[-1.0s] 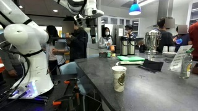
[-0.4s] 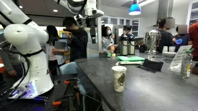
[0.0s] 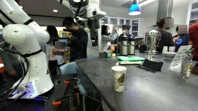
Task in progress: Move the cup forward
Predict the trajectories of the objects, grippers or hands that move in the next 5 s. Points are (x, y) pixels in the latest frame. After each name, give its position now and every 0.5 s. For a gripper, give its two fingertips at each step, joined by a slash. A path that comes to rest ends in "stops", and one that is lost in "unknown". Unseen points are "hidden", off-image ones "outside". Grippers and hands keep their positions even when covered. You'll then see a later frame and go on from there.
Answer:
patterned paper cup: (119, 78) (119, 78) (119, 78) (119, 78) (119, 78) (119, 78) (120, 78) (121, 75) (126, 71) (134, 72) (138, 73)
gripper: (95, 46)/(97, 45) (100, 60)/(106, 57) (106, 68)/(113, 63) (106, 71)/(114, 67) (107, 73)/(116, 68) (111, 77)/(117, 73) (115, 77)/(117, 76) (117, 74)/(118, 73) (124, 69)/(124, 68) (133, 70)/(133, 70) (137, 72)/(138, 71)

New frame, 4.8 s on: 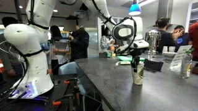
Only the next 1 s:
gripper: (136, 72)/(136, 71) (137, 71)/(138, 69) (135, 62)/(137, 58)

